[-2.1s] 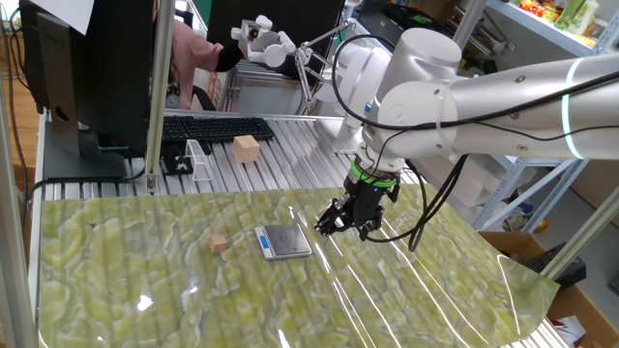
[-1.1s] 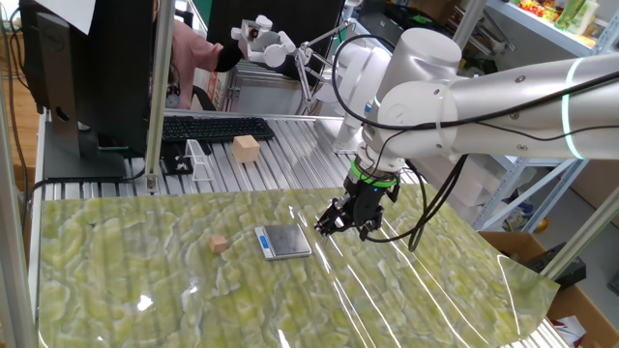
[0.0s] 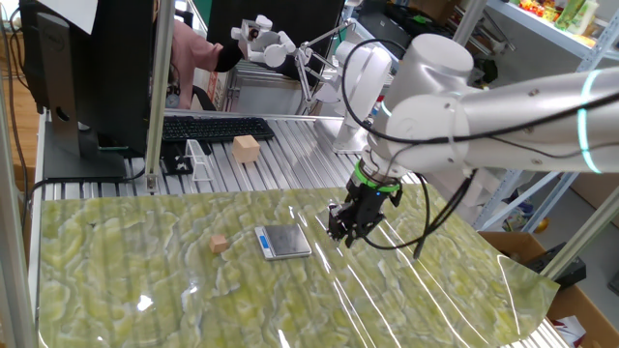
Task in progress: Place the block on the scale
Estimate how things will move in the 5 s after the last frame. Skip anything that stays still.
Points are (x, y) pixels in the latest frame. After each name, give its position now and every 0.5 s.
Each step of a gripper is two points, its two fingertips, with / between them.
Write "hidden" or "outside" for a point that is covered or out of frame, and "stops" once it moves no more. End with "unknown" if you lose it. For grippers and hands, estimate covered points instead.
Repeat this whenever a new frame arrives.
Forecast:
gripper: (329, 247)/(349, 246) (339, 248)/(339, 248) (334, 246)/(334, 246) (326, 240)/(326, 240) (315, 245)/(315, 245) (306, 248)/(306, 248) (295, 242)/(295, 242) (290, 237)/(290, 237) (288, 235)/(288, 235) (284, 233)/(284, 233) (283, 228)/(283, 228)

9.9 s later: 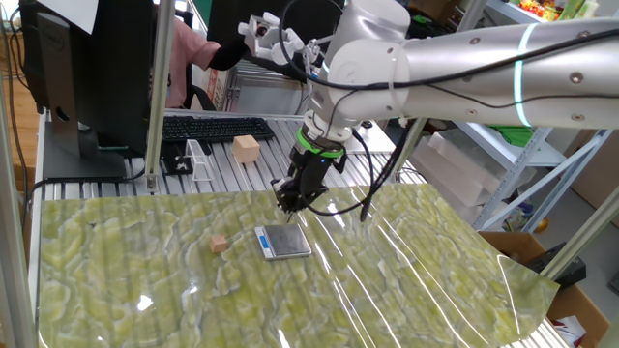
gripper: (283, 223)/(283, 223) (278, 223)/(278, 223) (268, 220)/(268, 220) (261, 222)/(261, 222) (249, 223)/(250, 223) (237, 218)/(245, 217) (229, 214)/(237, 213) (225, 217)/(233, 216) (219, 220)/(235, 218) (220, 223)/(237, 221) (219, 226)/(235, 225)

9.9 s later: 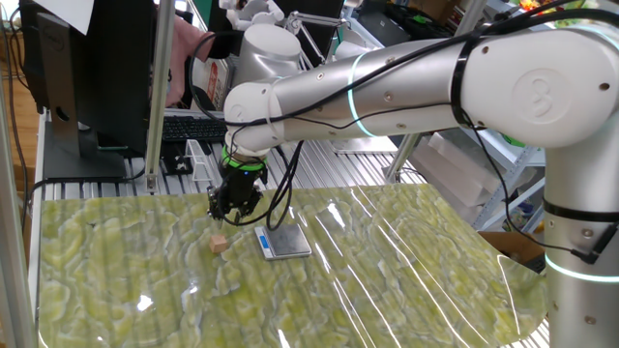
gripper: (222, 229)/(231, 228) (214, 231)/(230, 229) (212, 233)/(228, 231) (212, 233)/(228, 231) (212, 234)/(228, 232) (209, 238)/(224, 236) (211, 238)/(226, 236) (210, 243)/(226, 241) (209, 245)/(224, 243) stops

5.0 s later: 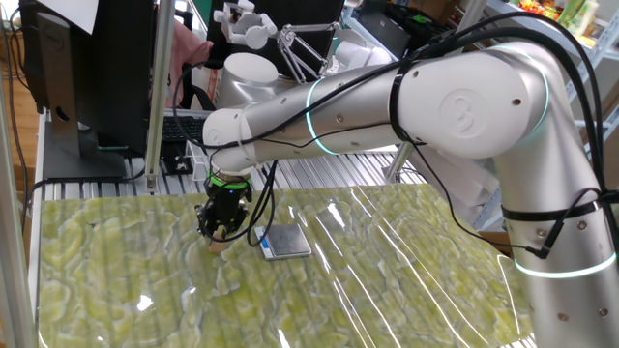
small wooden block: (218, 244) (220, 242) (225, 240) (230, 236) (236, 230) (243, 228) (252, 227) (262, 226) (268, 227) (273, 227) (281, 225)
gripper: (210, 246)/(221, 245) (212, 245)/(222, 244) (217, 242)/(227, 241) (222, 237)/(233, 236) (231, 231)/(242, 230) (236, 230)/(247, 229) (245, 229)/(255, 227) (252, 228)/(262, 227) (260, 229)/(270, 227) (266, 228)/(276, 226) (272, 227)/(281, 225)

